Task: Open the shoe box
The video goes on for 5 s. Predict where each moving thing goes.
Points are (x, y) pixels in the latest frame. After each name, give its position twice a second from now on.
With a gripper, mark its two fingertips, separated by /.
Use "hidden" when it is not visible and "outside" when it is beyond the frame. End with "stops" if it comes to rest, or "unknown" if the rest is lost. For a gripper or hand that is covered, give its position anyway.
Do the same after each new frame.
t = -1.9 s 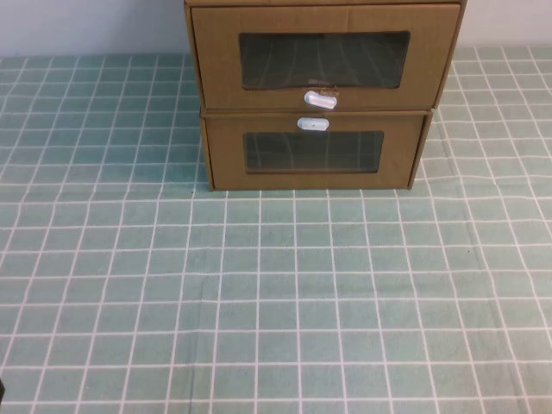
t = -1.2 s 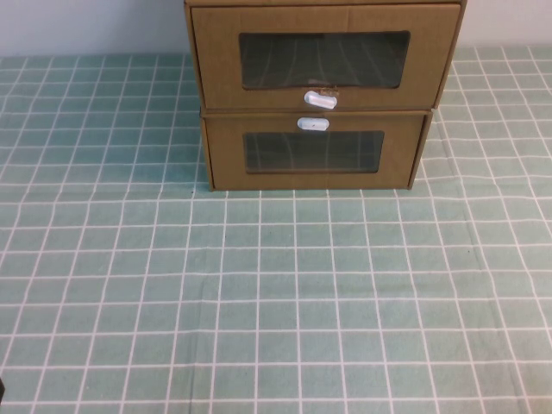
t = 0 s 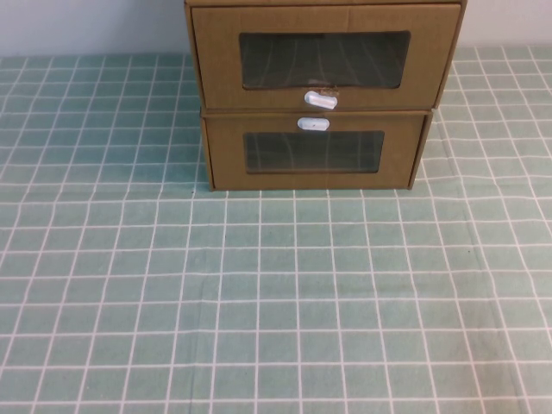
cardboard shoe box drawer with window: (324, 59) (324, 59) (324, 59) (324, 59) (324, 59) (325, 61) (325, 64) (325, 66) (325, 66) (326, 71) (327, 72)
right gripper: outside outside outside outside (431, 87)/(434, 104) outside outside (323, 98)/(319, 112) (321, 115)/(318, 129) (329, 111)/(324, 132) (326, 104)/(322, 122)

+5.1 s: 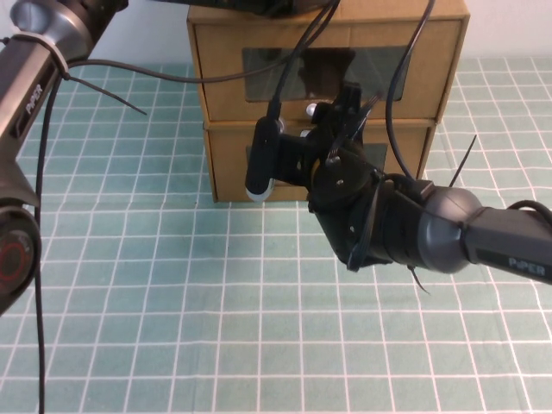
cardboard shoe box drawer with window: (327, 72) (327, 69) (327, 69) (327, 68) (328, 85) (329, 106) (330, 128) (327, 132) (324, 132) stops
right gripper: (323, 105)/(320, 120) (322, 100)/(319, 114) (329, 88)/(323, 114) (325, 94)/(322, 112) (325, 126)/(321, 143) (325, 165)/(320, 184) (326, 204)/(319, 224) outside outside outside outside

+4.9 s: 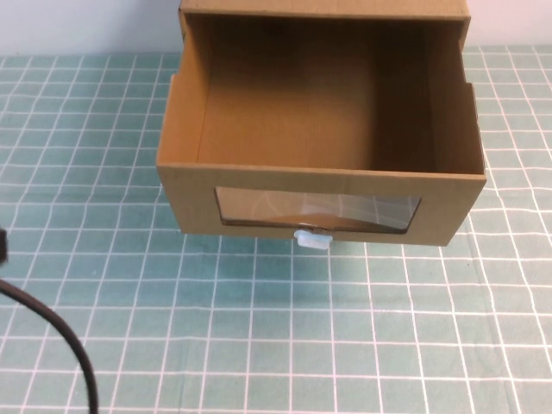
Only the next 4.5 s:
left gripper: outside (21, 277)/(31, 283) outside (15, 377)/(27, 380) stops

